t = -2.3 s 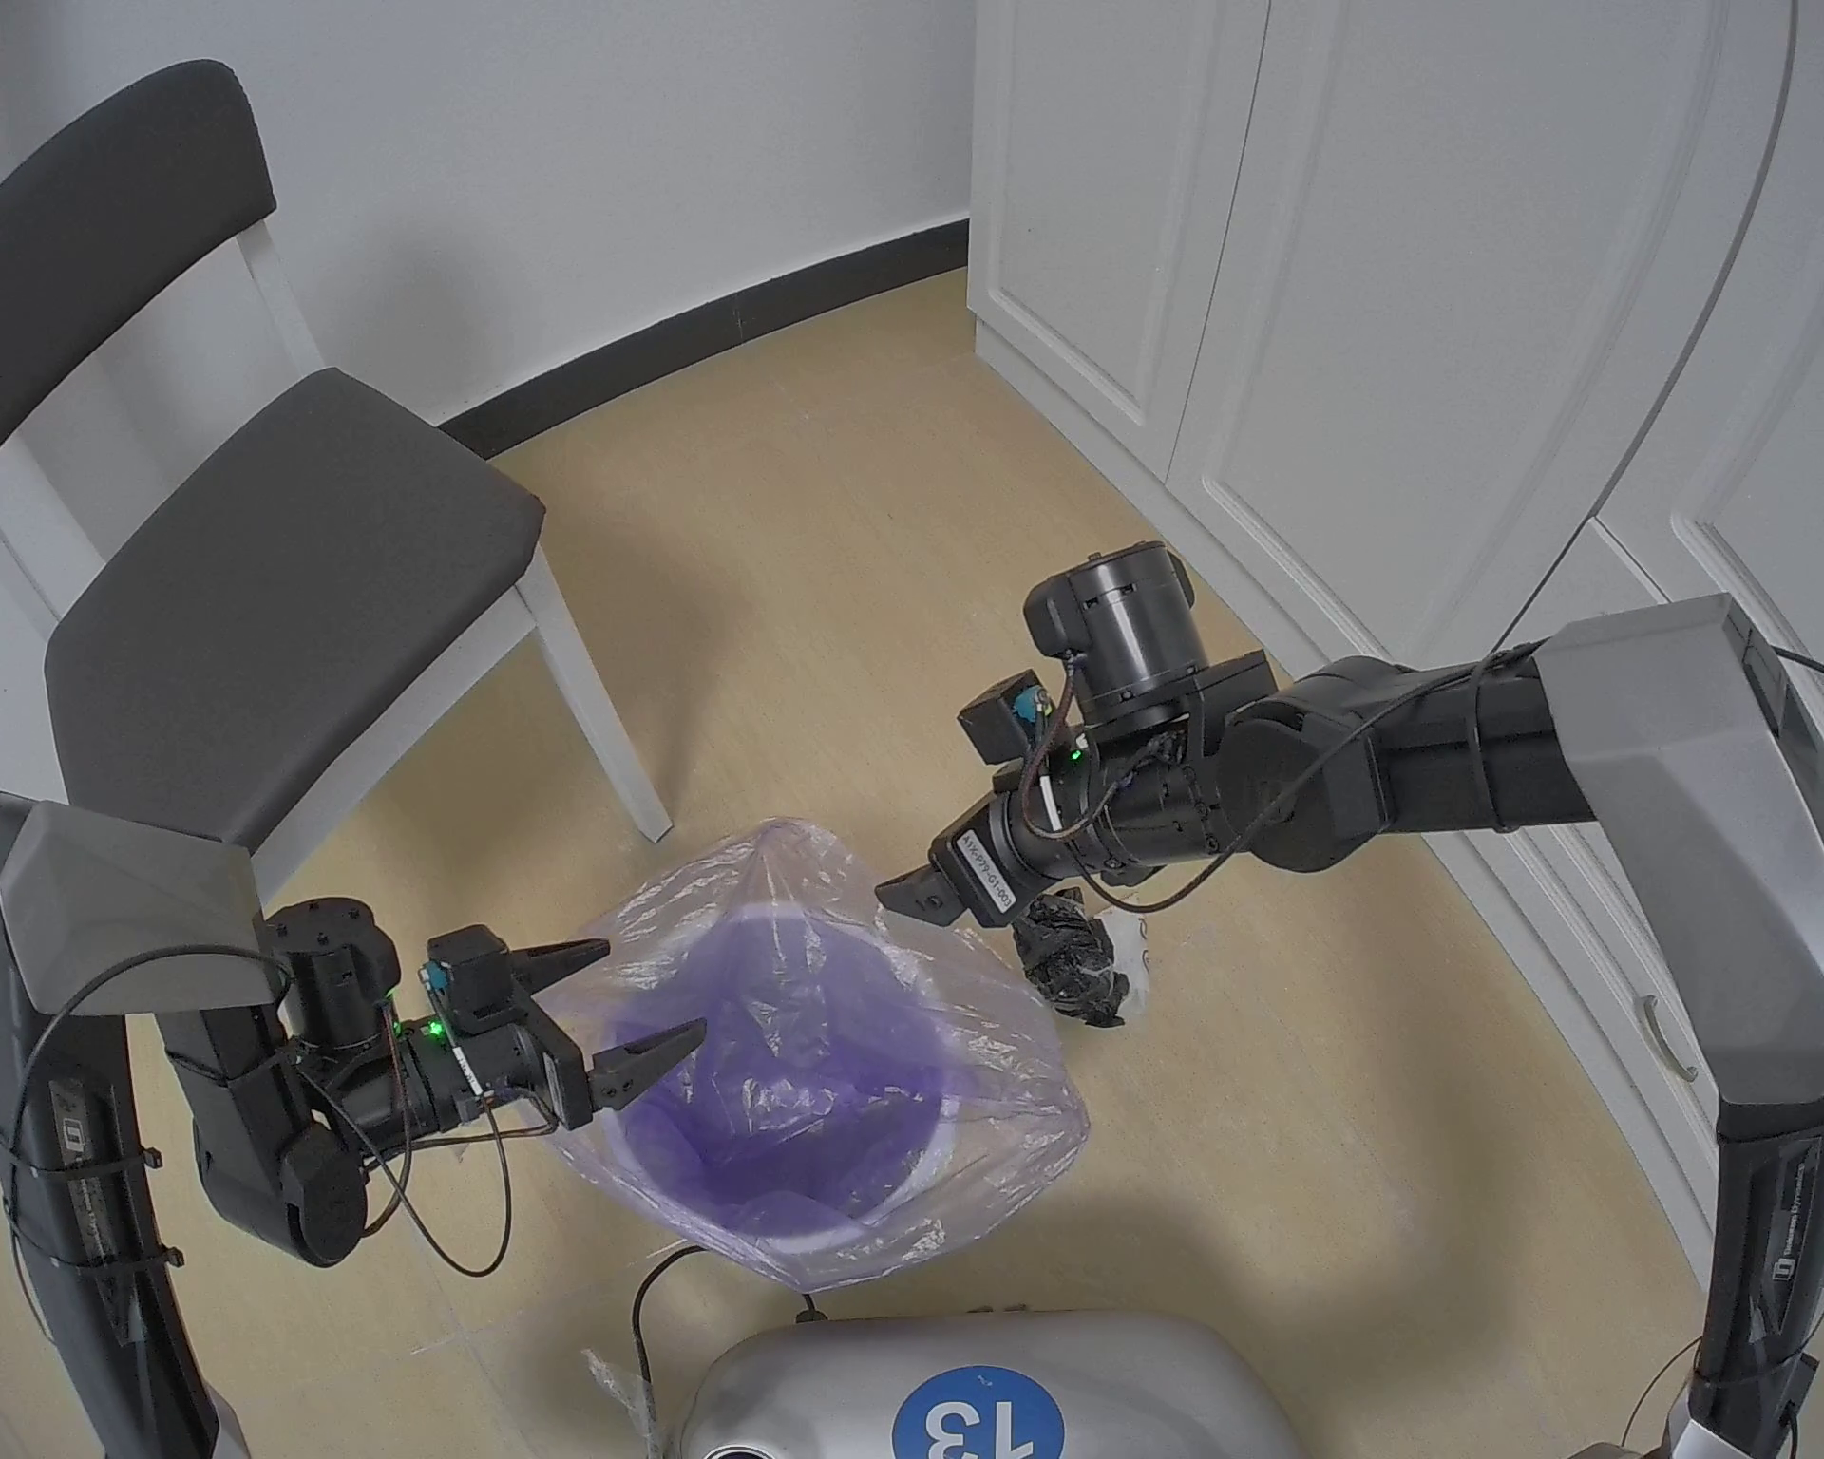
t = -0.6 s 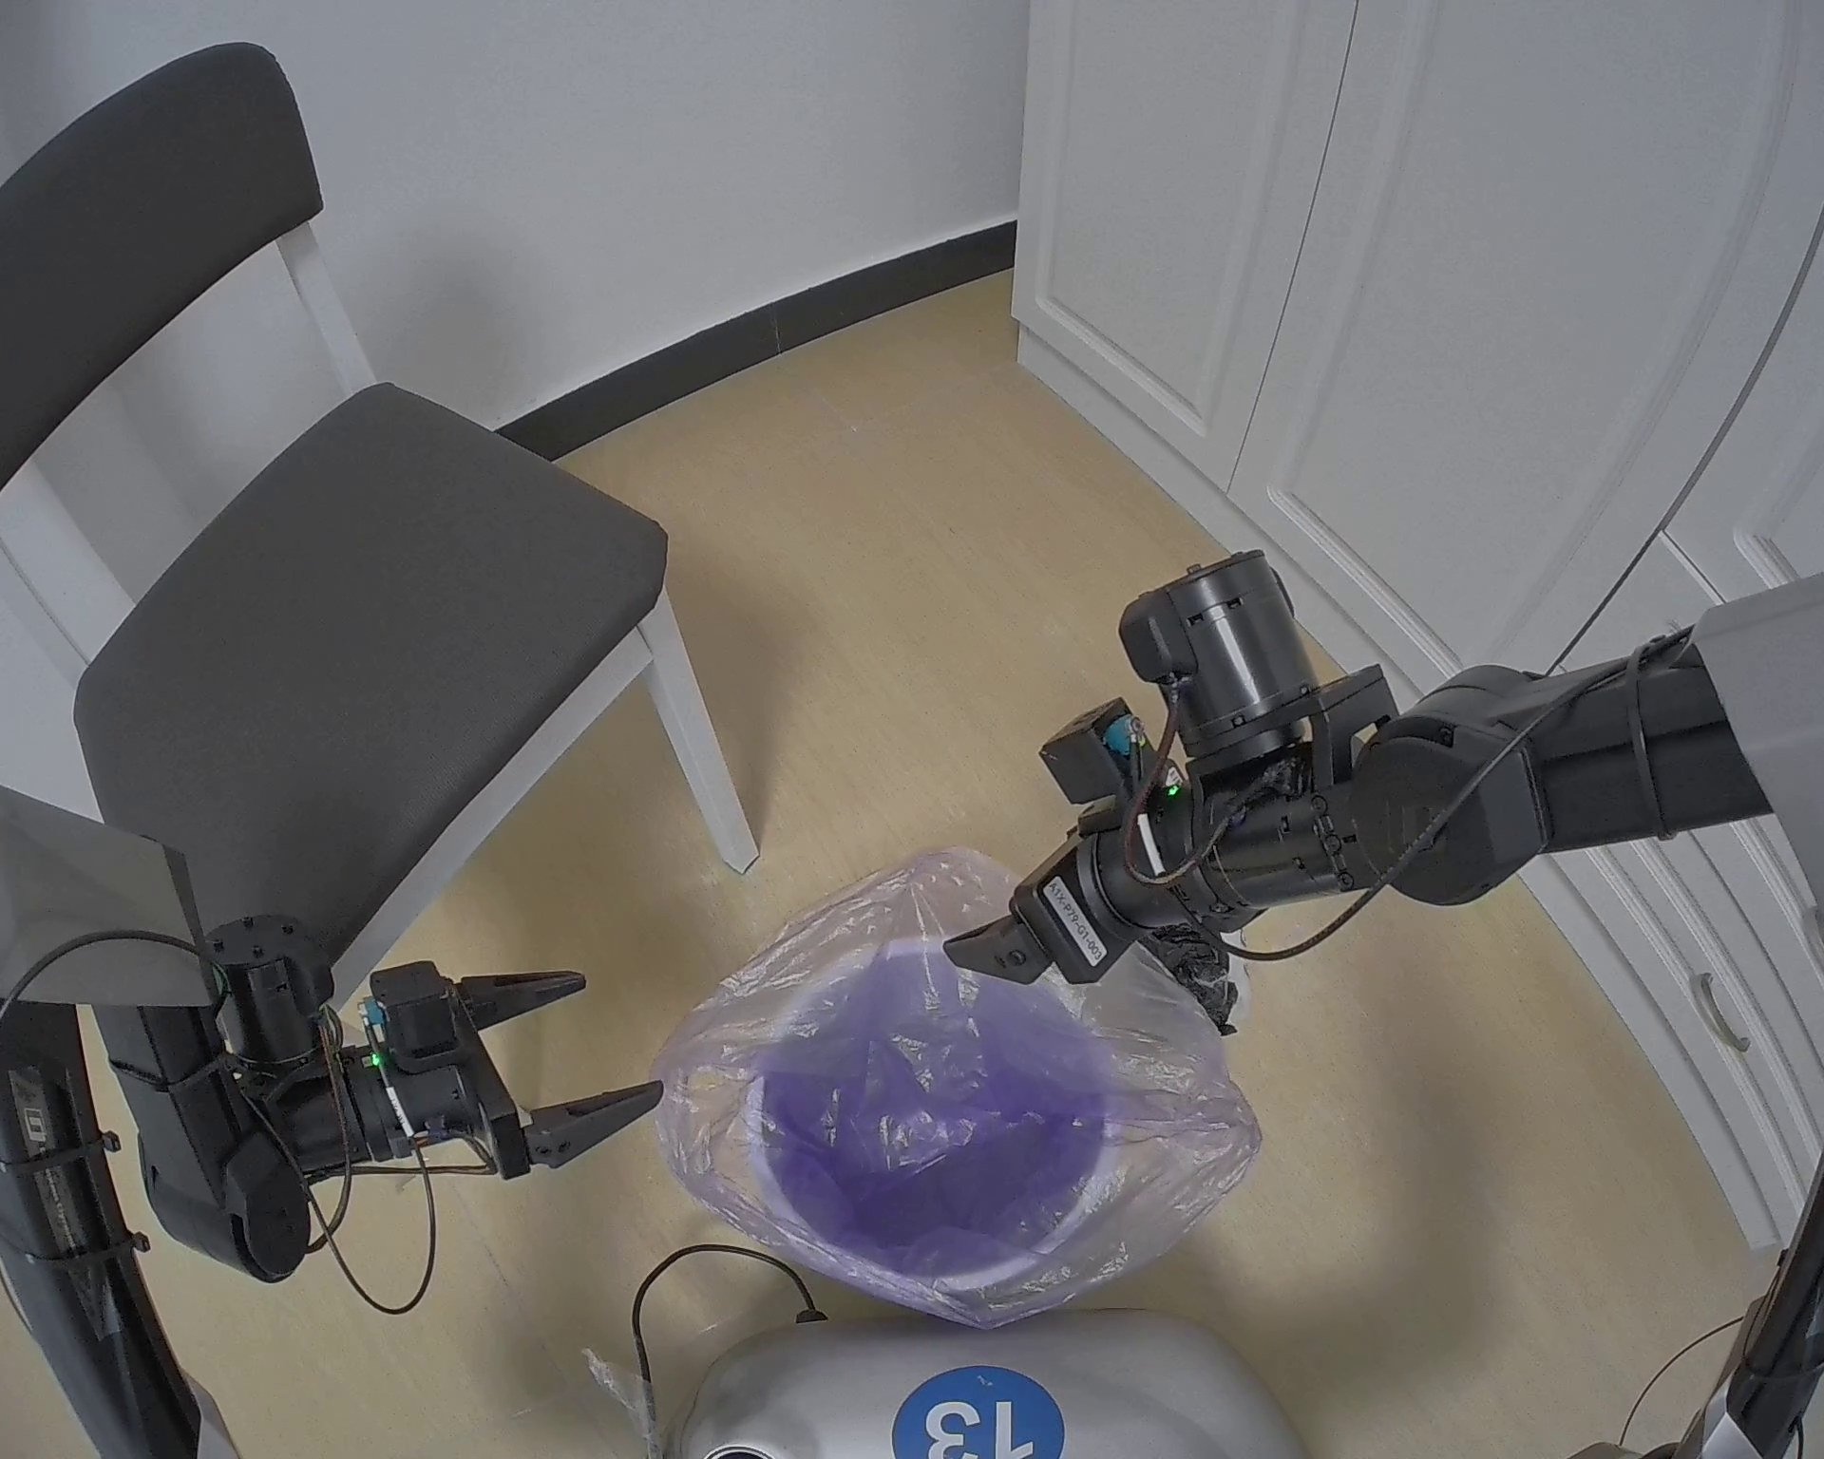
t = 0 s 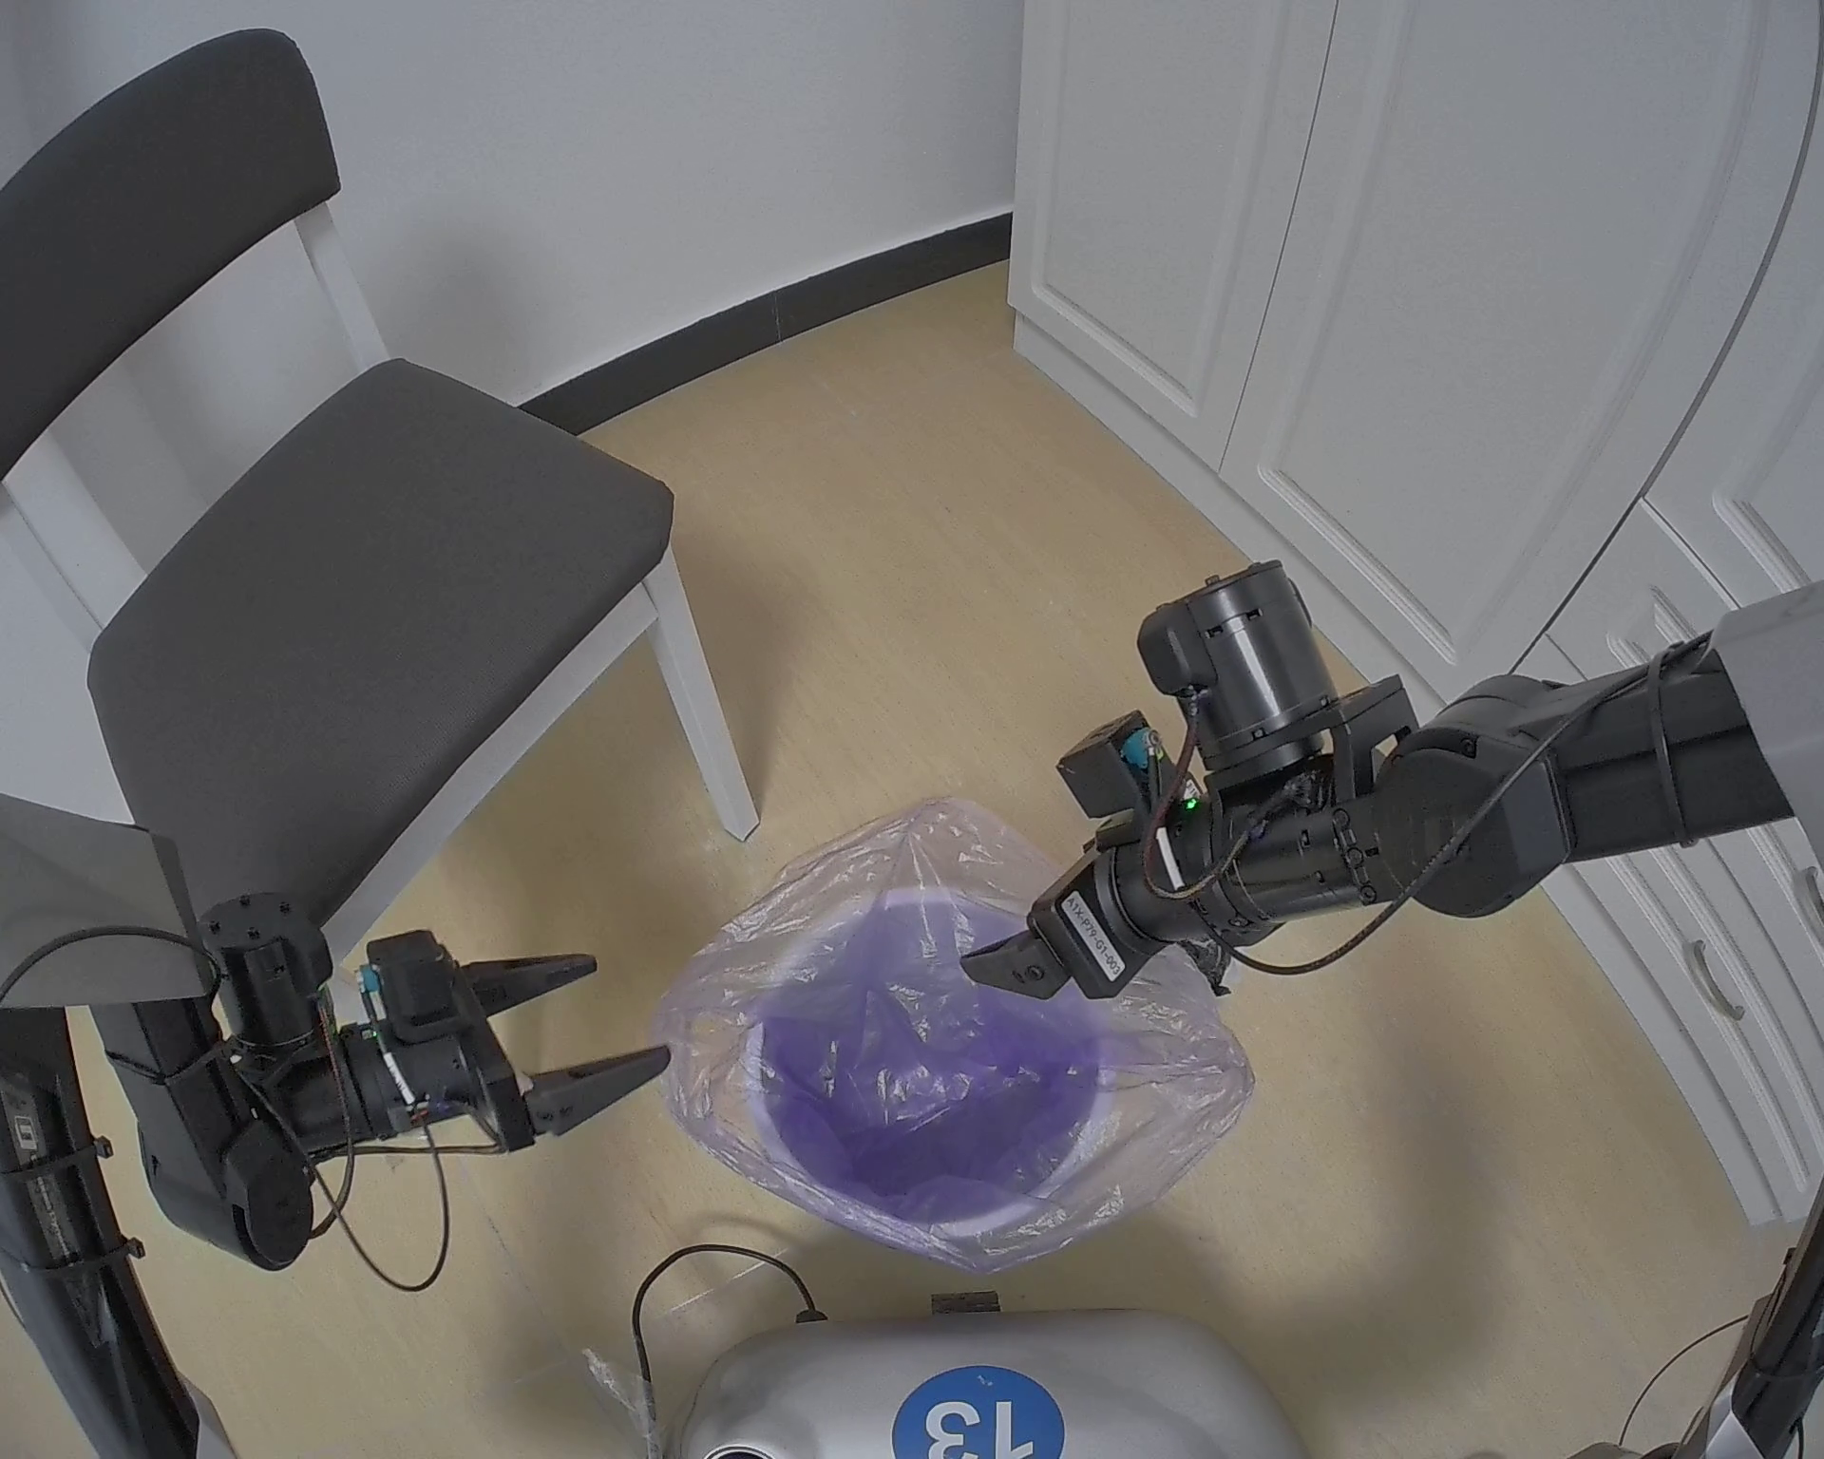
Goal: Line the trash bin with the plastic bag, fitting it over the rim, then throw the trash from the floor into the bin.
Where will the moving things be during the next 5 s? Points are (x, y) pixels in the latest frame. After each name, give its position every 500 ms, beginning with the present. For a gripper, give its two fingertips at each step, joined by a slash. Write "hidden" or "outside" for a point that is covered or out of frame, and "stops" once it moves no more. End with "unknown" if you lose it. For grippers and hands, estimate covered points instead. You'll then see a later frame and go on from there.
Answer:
robot's left gripper: (600, 954)/(675, 1039) (636, 873)/(748, 936) (696, 859)/(812, 936) (704, 890)/(814, 971) (669, 841)/(775, 907) (672, 834)/(778, 898) (670, 821)/(776, 873) (671, 842)/(775, 892) (665, 890)/(765, 951) (636, 864)/(740, 926) (606, 900)/(713, 969)
robot's right gripper: (975, 958)/(1095, 852) (1037, 936)/(1151, 832) (1037, 961)/(1146, 860) (1031, 955)/(1139, 862) (1054, 908)/(1162, 826) (1049, 893)/(1157, 815) (1045, 890)/(1153, 835) (1056, 911)/(1160, 860) (1050, 947)/(1152, 895) (1074, 910)/(1179, 856) (1129, 981)/(1230, 909)

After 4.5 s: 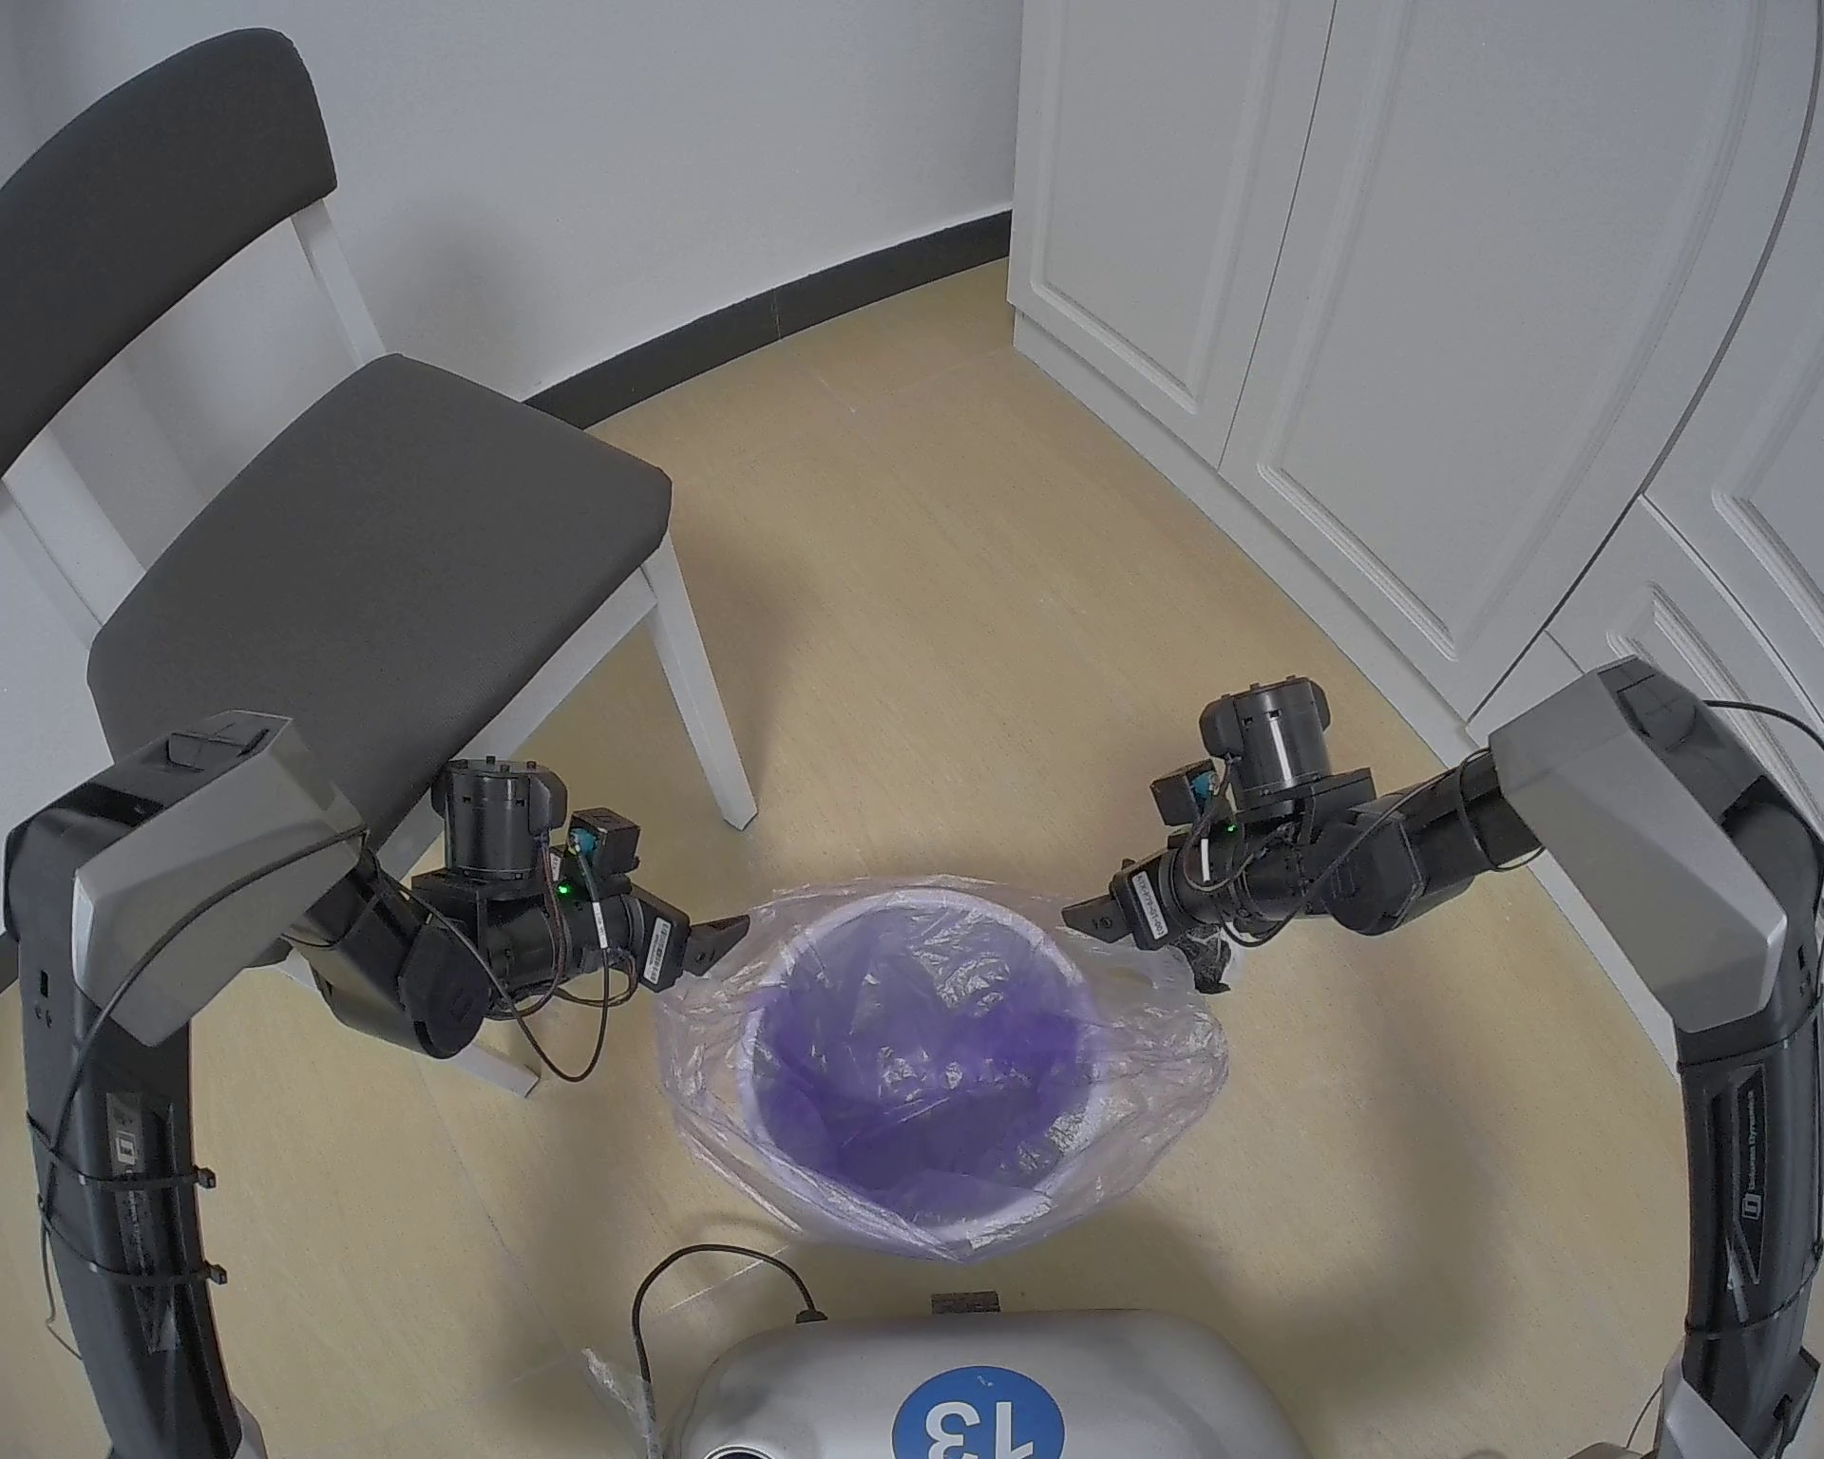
robot's left gripper: (636, 864)/(740, 926) (606, 900)/(713, 969) (612, 959)/(714, 1033) (631, 973)/(729, 1046) (637, 938)/(736, 1004) (639, 953)/(746, 1019) (614, 978)/(728, 1051) (603, 996)/(721, 1073) (594, 996)/(715, 1077) (605, 1002)/(726, 1078) (600, 1031)/(721, 1107)
robot's right gripper: (1074, 910)/(1179, 856) (1129, 981)/(1230, 909) (1149, 1050)/(1247, 971) (1114, 1048)/(1208, 975) (1085, 973)/(1178, 912) (1095, 964)/(1190, 909) (1137, 970)/(1236, 901) (1153, 1069)/(1249, 982) (1114, 1090)/(1206, 1013) (1073, 1036)/(1162, 966) (1103, 1022)/(1197, 945)

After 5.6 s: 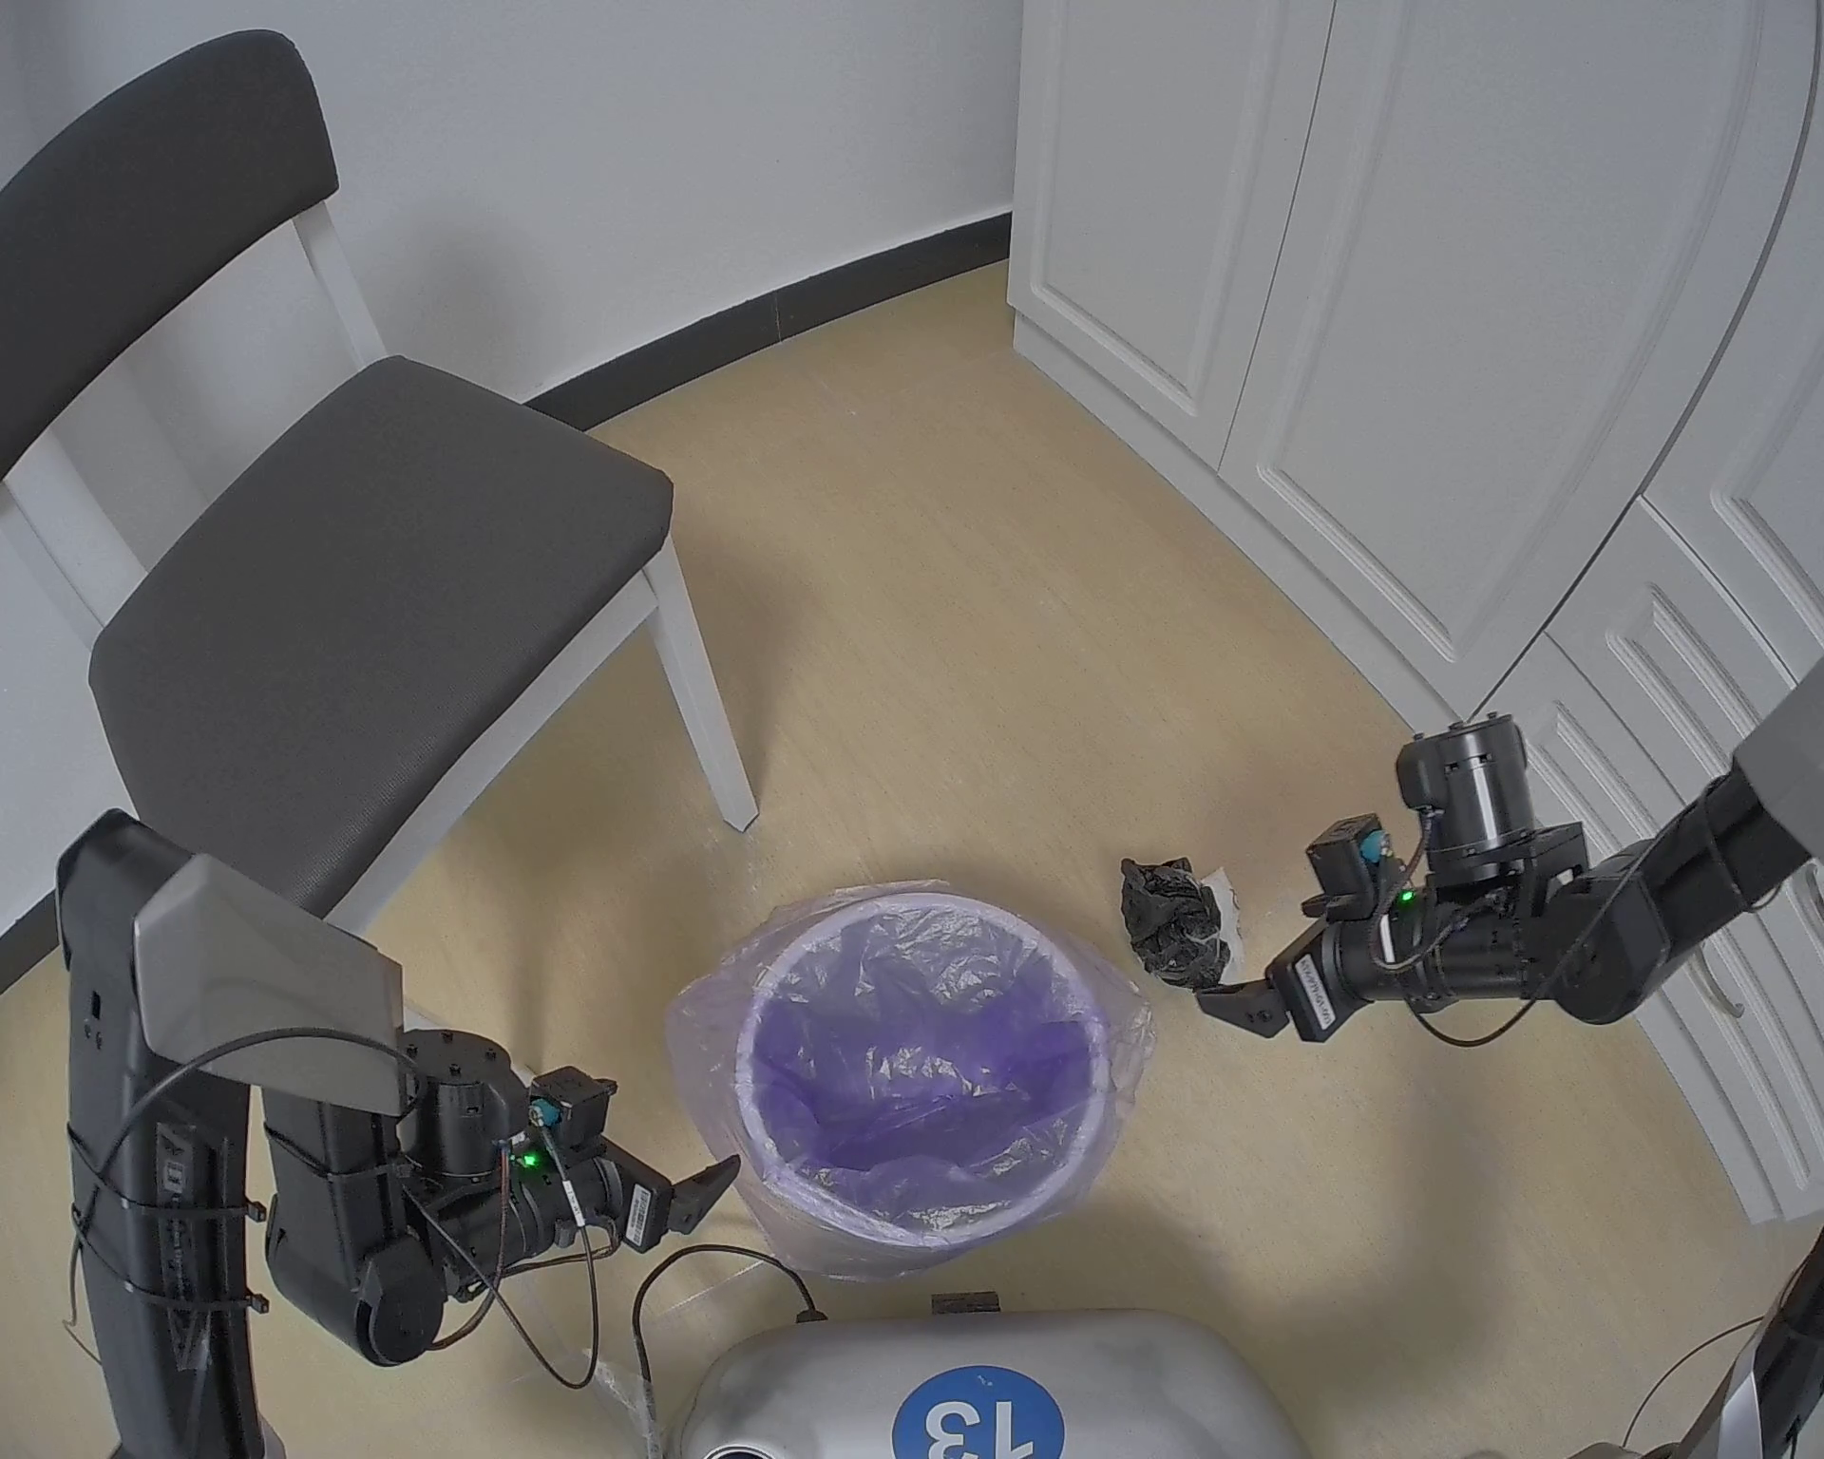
robot's left gripper: (619, 1093)/(734, 1167) (642, 1057)/(747, 1117) (615, 1066)/(722, 1125) (573, 1082)/(689, 1142) (567, 1071)/(690, 1140) (549, 1083)/(677, 1160) (548, 1075)/(678, 1153) (545, 1076)/(676, 1155) (544, 1100)/(675, 1182) stops
robot's right gripper: (1215, 988)/(1319, 906) (1286, 925)/(1396, 861) (1262, 942)/(1369, 878) (1222, 1037)/(1331, 961) (1173, 1089)/(1238, 969) (1127, 1088)/(1178, 976) (1134, 1022)/(1136, 1017) (1135, 1025)/(1140, 1013) (1125, 1079)/(1167, 970) (1117, 1040)/(1130, 1005) (1103, 973)/(1105, 968)

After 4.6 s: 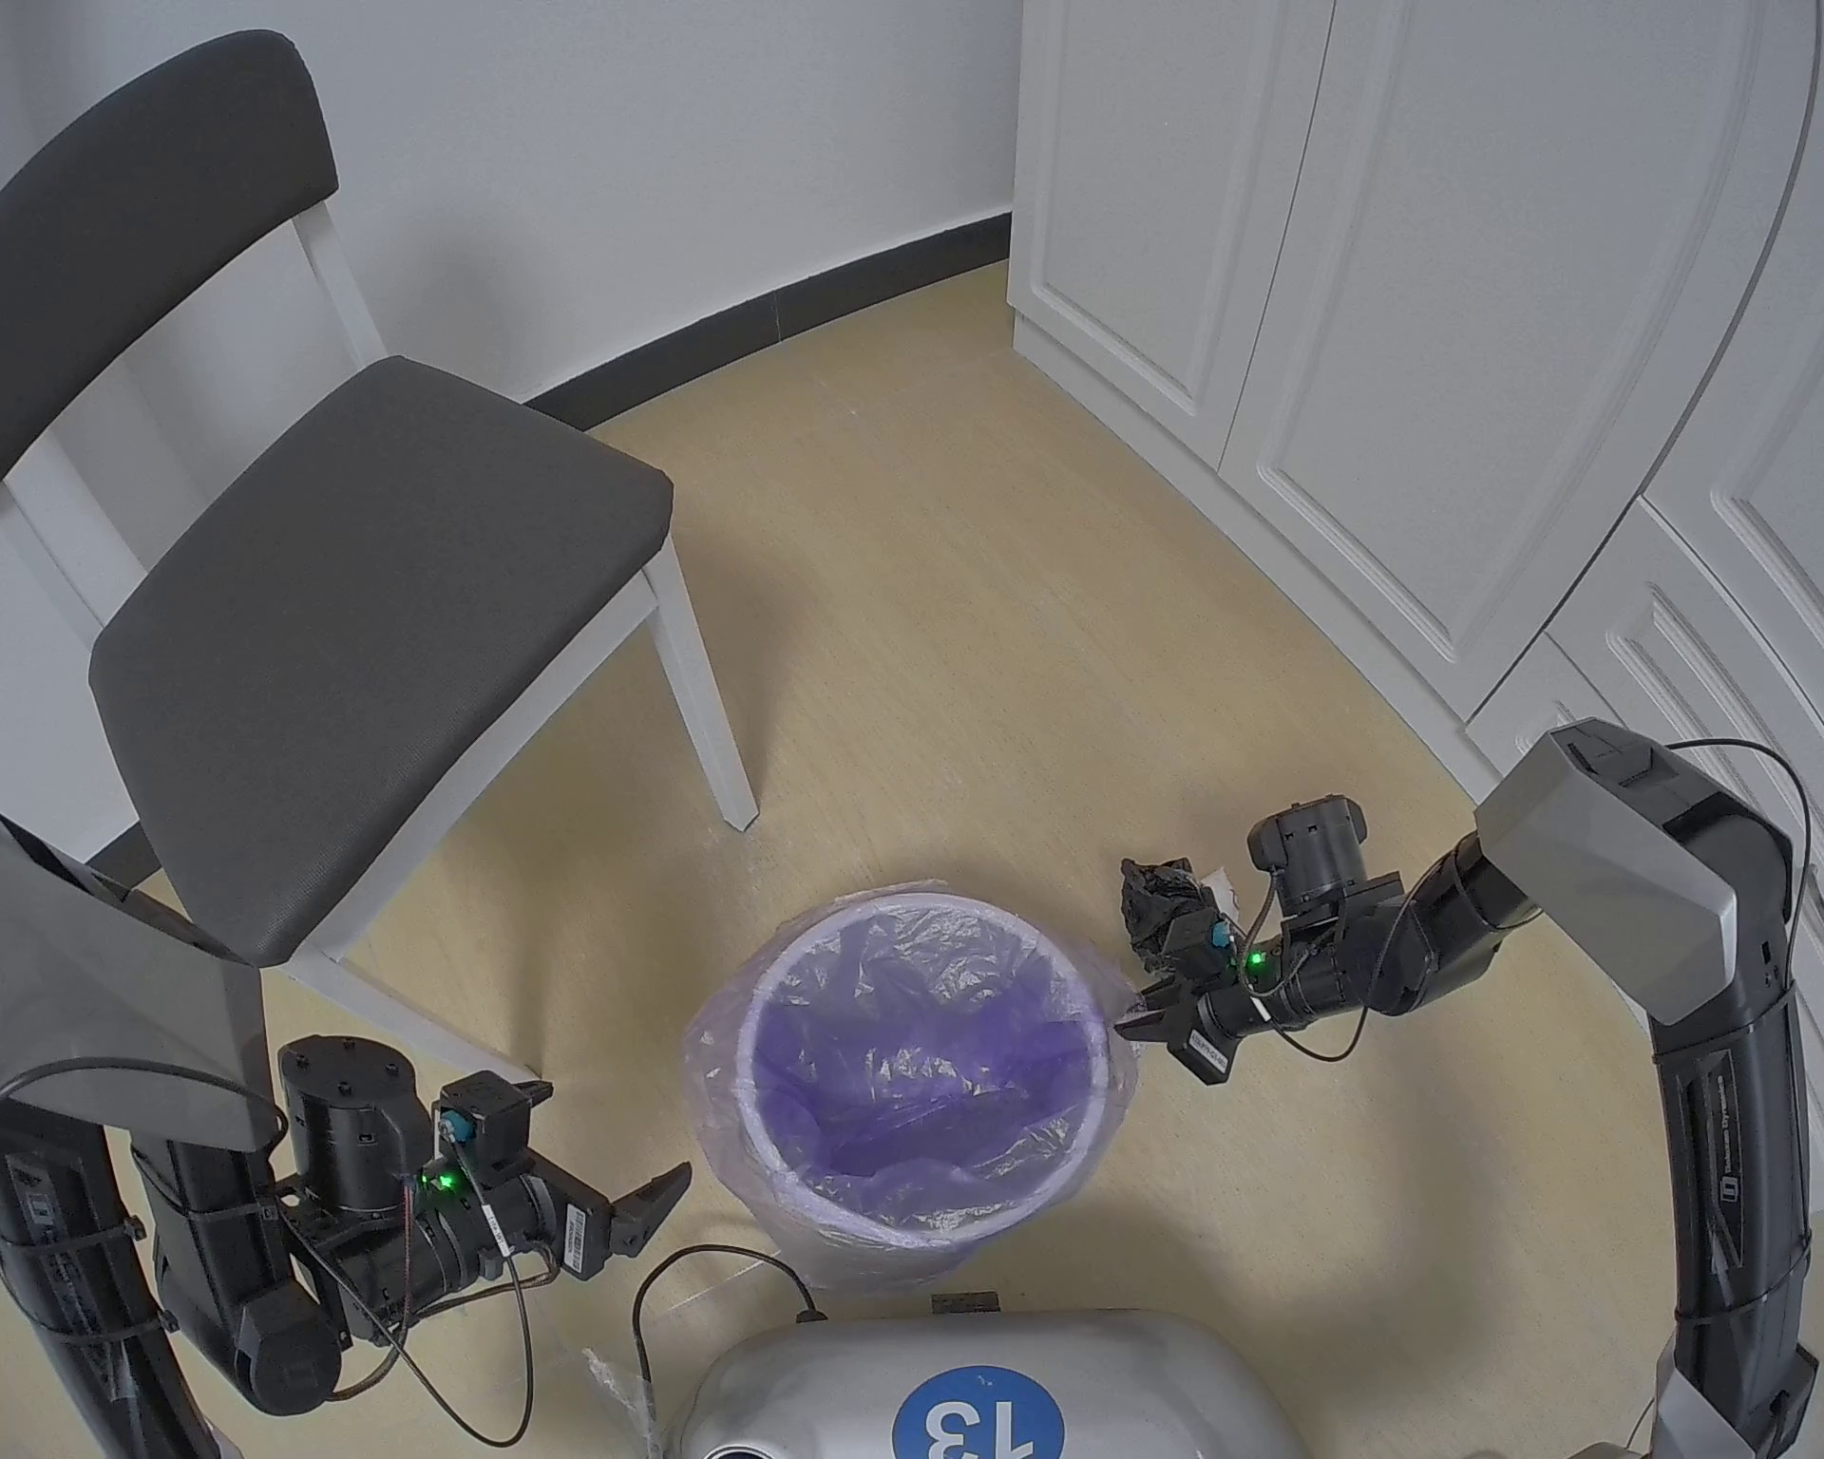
robot's left gripper: (555, 1099)/(686, 1182) (555, 1102)/(686, 1184) (555, 1109)/(685, 1188) (552, 1114)/(683, 1193) (550, 1108)/(683, 1185) (527, 1069)/(664, 1140) (518, 1057)/(660, 1126) (491, 1025)/(639, 1092) (501, 1024)/(652, 1094) stops
robot's right gripper: (1121, 1021)/(1124, 1011) (1094, 969)/(1096, 964) (1060, 995)/(1064, 985) (1066, 1046)/(1106, 944) (1103, 1002)/(1147, 898) (1132, 905)/(1222, 858) (1144, 943)/(1247, 927) (1132, 931)/(1234, 925) (1118, 893)/(1220, 895) (1105, 912)/(1204, 922) (1112, 917)/(1198, 926)

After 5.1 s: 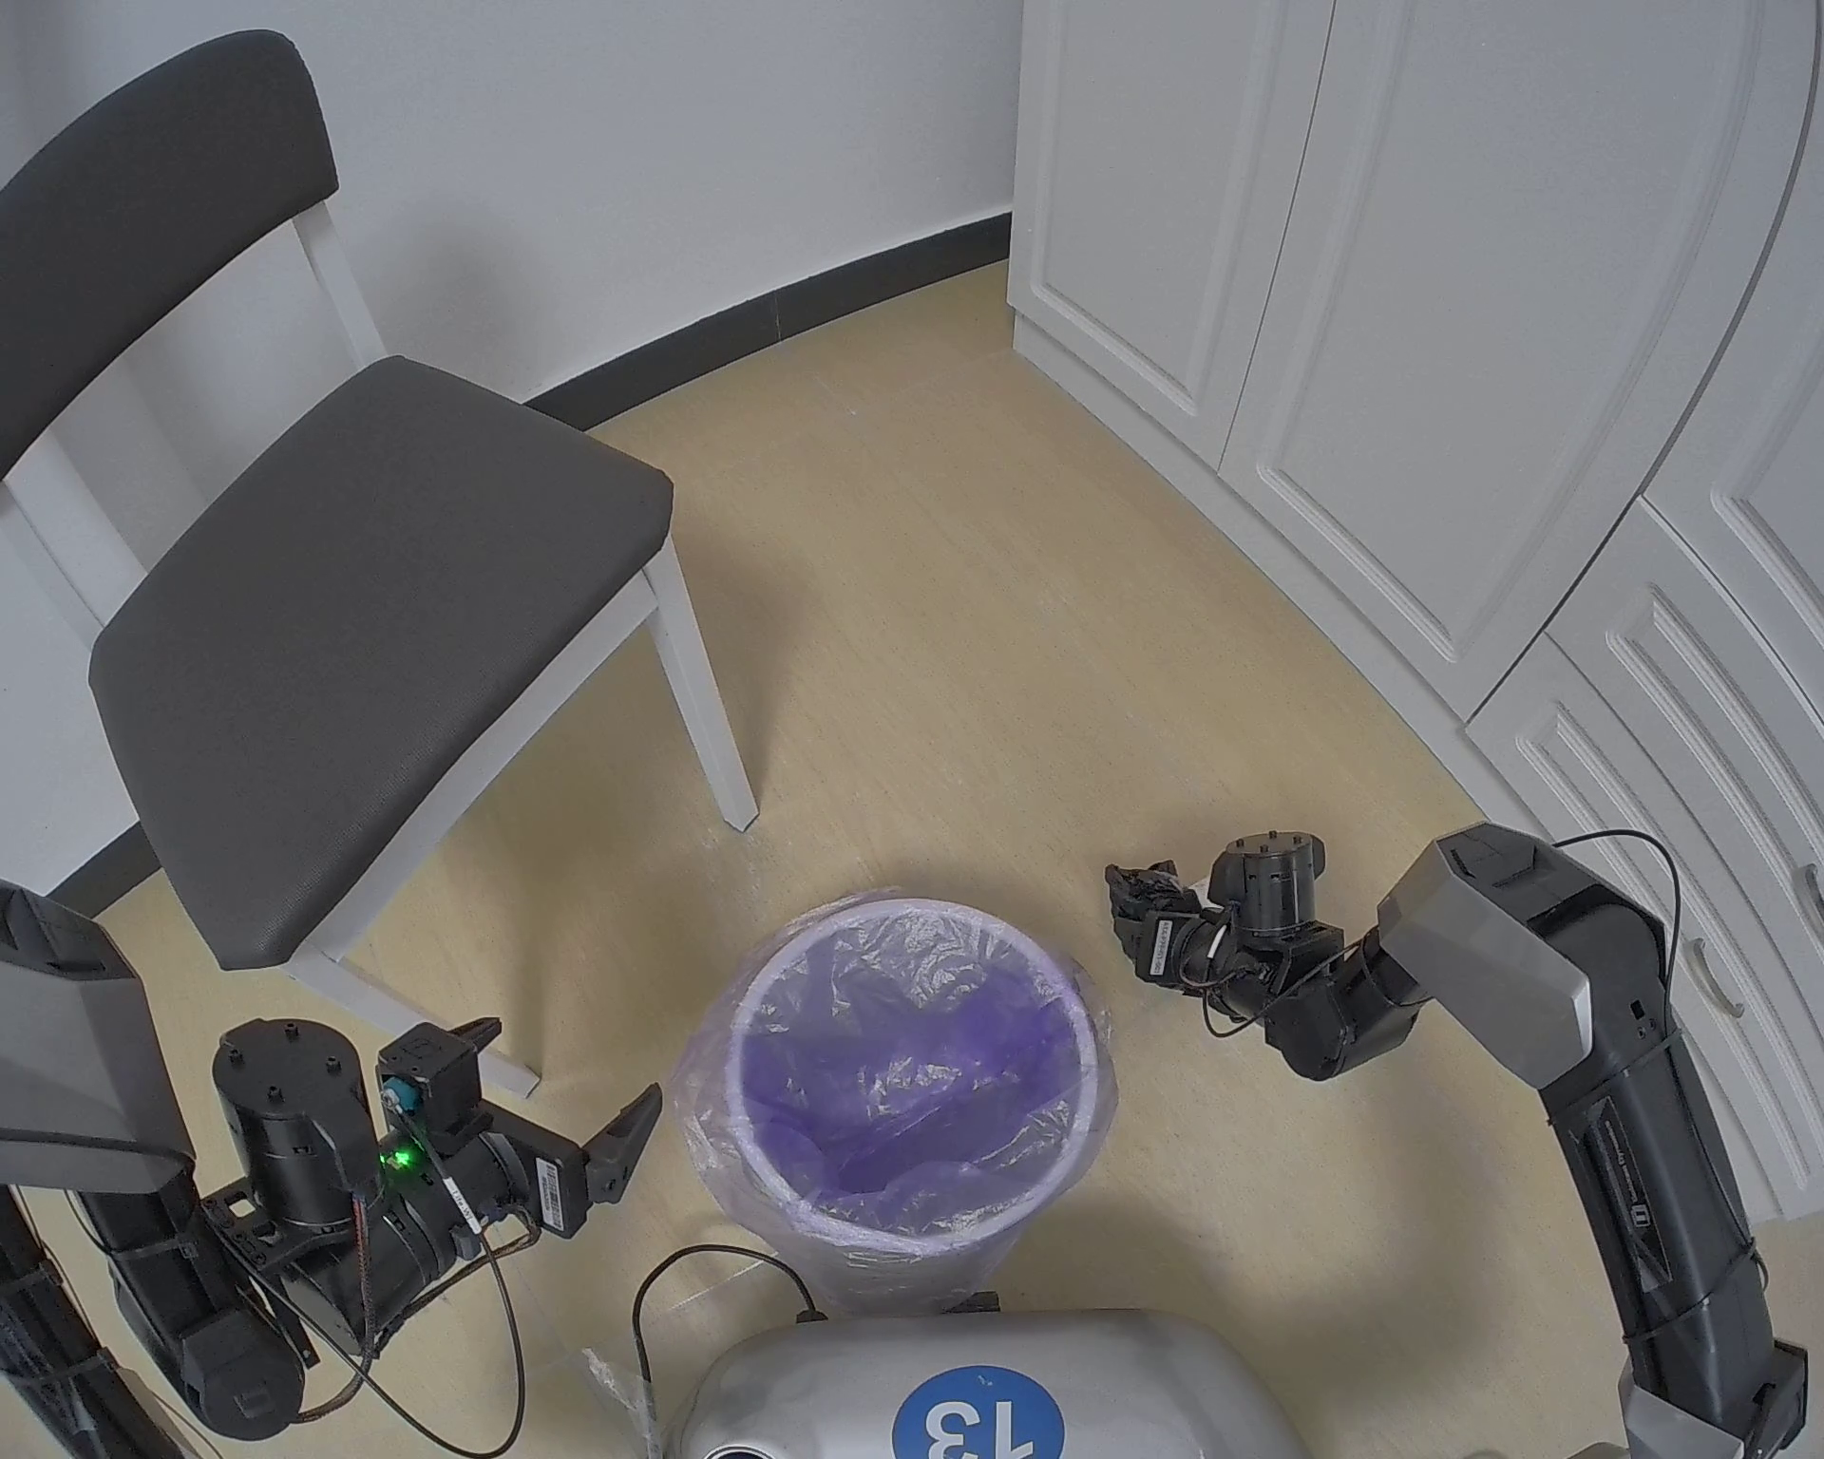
crumpled black and white trash: (1168, 923) (1170, 914) (1173, 910) (1179, 900) (1193, 875) (1208, 845) (1211, 816) (1226, 686) (1161, 669) (1043, 758) (975, 804)
robot's left gripper: (504, 1034)/(656, 1104) (500, 1027)/(653, 1095) (504, 1015)/(661, 1084) (506, 1024)/(664, 1091) (501, 1013)/(663, 1081) (511, 1020)/(675, 1089) (521, 1027)/(687, 1098) (529, 1027)/(701, 1098) (461, 929)/(649, 1019) (367, 885)/(562, 998) (280, 871)/(450, 931)
robot's right gripper: (1129, 919)/(1183, 925) (1154, 921)/(1159, 922) (1154, 919)/(1160, 919) (1164, 905)/(1170, 906) (1180, 886)/(1186, 886) (1185, 854)/(1191, 854) (1191, 839)/(1197, 838) (1216, 654)/(1224, 654) (1129, 695)/(1138, 693) (1015, 787)/(1024, 784) (955, 833)/(964, 829)

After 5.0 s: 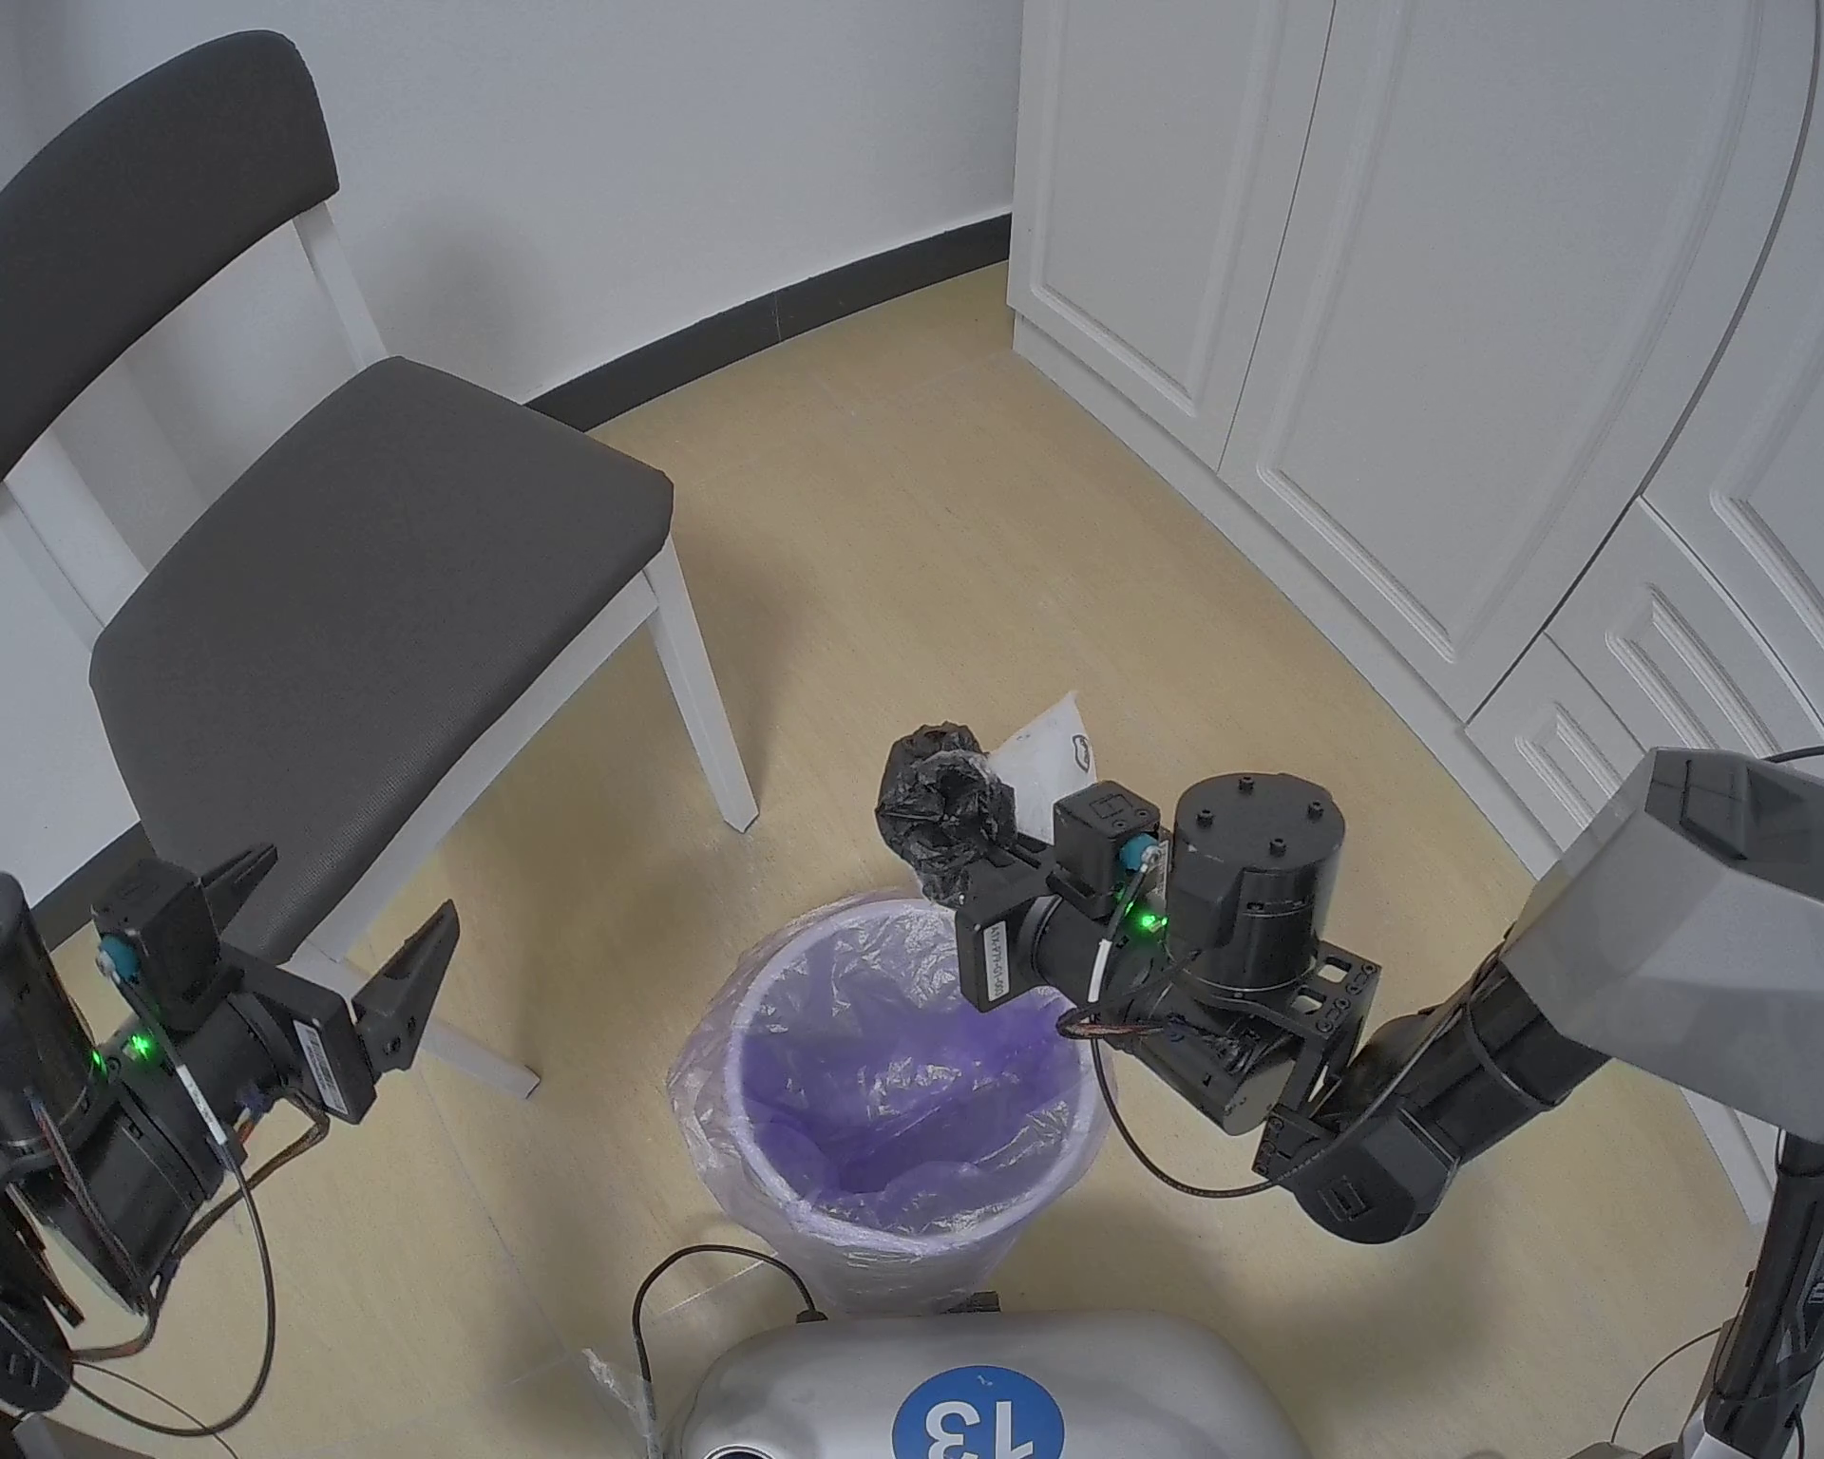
crumpled black and white trash: (975, 804) (884, 865) (818, 983) (824, 1080) (858, 1099) (878, 1046) (869, 1042) (872, 1068) (880, 1079) (901, 1111) (917, 1131)
robot's left gripper: (280, 871)/(450, 931) (226, 844)/(365, 856) (217, 842)/(355, 844) (228, 854)/(367, 857) (233, 860)/(372, 864) (239, 859)/(378, 862) (241, 861)/(381, 865) (243, 868)/(382, 872) (241, 874)/(381, 879) (242, 876)/(382, 881) (260, 901)/(404, 927)
robot's right gripper: (955, 833)/(964, 829) (835, 887)/(845, 883) (807, 1041)/(815, 1037) (826, 1136)/(834, 1132) (860, 1128)/(868, 1124) (870, 1018)/(877, 1016) (861, 1062)/(868, 1060) (858, 1080)/(865, 1078) (875, 1088)/(881, 1086) (820, 1097)/(928, 1059) (852, 1076)/(962, 1016)

